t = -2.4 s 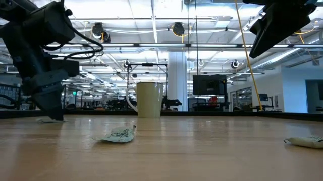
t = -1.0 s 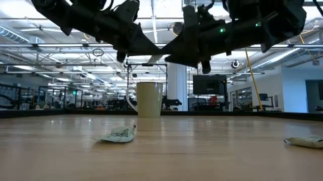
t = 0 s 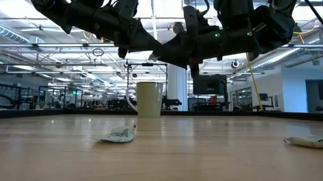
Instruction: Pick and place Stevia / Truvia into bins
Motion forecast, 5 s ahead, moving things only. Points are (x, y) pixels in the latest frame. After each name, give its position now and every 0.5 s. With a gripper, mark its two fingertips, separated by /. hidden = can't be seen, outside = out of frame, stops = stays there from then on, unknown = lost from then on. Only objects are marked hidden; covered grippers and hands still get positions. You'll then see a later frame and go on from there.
pale green sweetener packet: (157, 53) (158, 59) (184, 57) (243, 38) hidden hidden hidden hidden hidden hidden hidden
robot's left gripper: (160, 47)/(161, 46) (160, 47)/(161, 46) (160, 46)/(162, 40) (143, 34)/(144, 27) (139, 39)/(140, 31) (139, 39)/(141, 32) (139, 40)/(141, 33) (139, 40)/(141, 33) (137, 42)/(139, 35) (120, 61)/(119, 54) (120, 61)/(119, 54)
robot's right gripper: (154, 51)/(155, 55) (155, 54)/(155, 54) (158, 67)/(158, 67) (225, 39)/(225, 39) outside outside outside outside outside (288, 78)/(276, 86) (311, 119)/(287, 124)

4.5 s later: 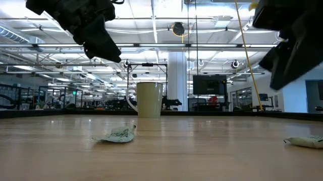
pale green sweetener packet: (306, 142) (306, 142) (306, 142) (310, 140) (314, 140) (315, 142) (315, 142) (303, 139) (283, 133) (264, 128) (250, 119)
robot's right gripper: (288, 78)/(276, 86) (311, 119)/(287, 124) (322, 140)/(297, 140) outside (307, 75)/(307, 75) (293, 72)/(287, 75) outside/(292, 119) outside/(302, 141) (294, 136)/(270, 136) (263, 130)/(247, 132) (243, 127)/(242, 128)

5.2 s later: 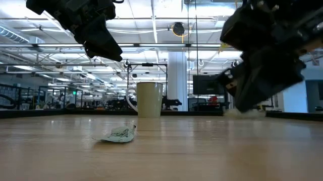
pale green sweetener packet: (118, 135) (118, 135) (118, 135) (118, 135) (118, 135) (118, 135) (118, 135) (118, 135) (120, 135) (150, 100) hidden
robot's left gripper: (121, 59)/(120, 53) (120, 60)/(119, 54) (120, 60)/(120, 53) (121, 59)/(121, 52) (114, 63)/(113, 56) (95, 70)/(86, 62) outside outside outside outside outside
robot's right gripper: (236, 110)/(236, 110) (304, 59)/(304, 59) outside outside outside (256, 46)/(248, 51) (166, 64)/(157, 67) (114, 116)/(113, 113) (135, 146)/(131, 141) (147, 115)/(146, 115) (301, 45)/(300, 46)

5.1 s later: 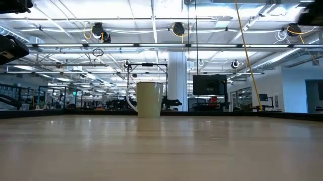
green and white sweetener packet: hidden hidden hidden hidden hidden hidden (7, 129) (7, 129) (9, 130) (37, 118) (114, 75)
robot's left gripper: outside outside outside outside outside outside (47, 127)/(46, 127) (27, 85)/(15, 79) (26, 131)/(2, 133) (38, 125)/(37, 125) (129, 69)/(128, 69)
robot's right gripper: outside outside outside (244, 19)/(236, 29) (221, 33)/(215, 38) (200, 39)/(198, 43) (205, 41)/(203, 46) (206, 40)/(203, 45) (207, 37)/(204, 43) (205, 38)/(202, 43) (198, 48)/(196, 53)

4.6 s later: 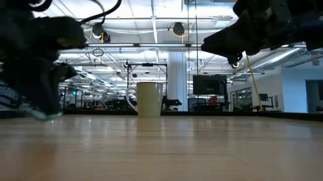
green and white sweetener packet: (44, 115) (131, 65) hidden hidden hidden (165, 122) (165, 116) (164, 110) (226, 65) hidden hidden
robot's left gripper: (53, 116)/(51, 116) (140, 63)/(139, 62) (164, 39)/(165, 39) (165, 47)/(166, 47) (152, 21)/(153, 21) (149, 28)/(150, 28) (147, 34)/(147, 33) (147, 34)/(148, 34) (147, 35)/(147, 34) (146, 36)/(147, 36) (146, 39)/(147, 39)
robot's right gripper: (204, 39)/(201, 44) (192, 44)/(191, 51) (163, 49)/(167, 57) (164, 64)/(167, 69) (163, 108)/(166, 110) (161, 124)/(164, 122) (163, 125)/(164, 121) (162, 106)/(162, 105) (220, 59)/(219, 59) outside outside

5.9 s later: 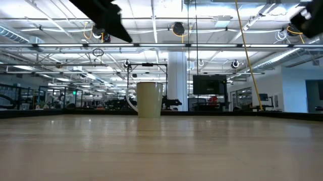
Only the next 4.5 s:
robot's left gripper: (133, 40)/(133, 41) (84, 23)/(84, 22) (75, 19)/(74, 17) (78, 27)/(76, 26) (81, 44)/(80, 42) (81, 53)/(79, 52) (81, 62)/(80, 61) (81, 65)/(80, 64) stops
robot's right gripper: outside/(314, 27) outside outside (279, 16)/(271, 22) (269, 26)/(263, 30) (261, 40)/(256, 44) stops

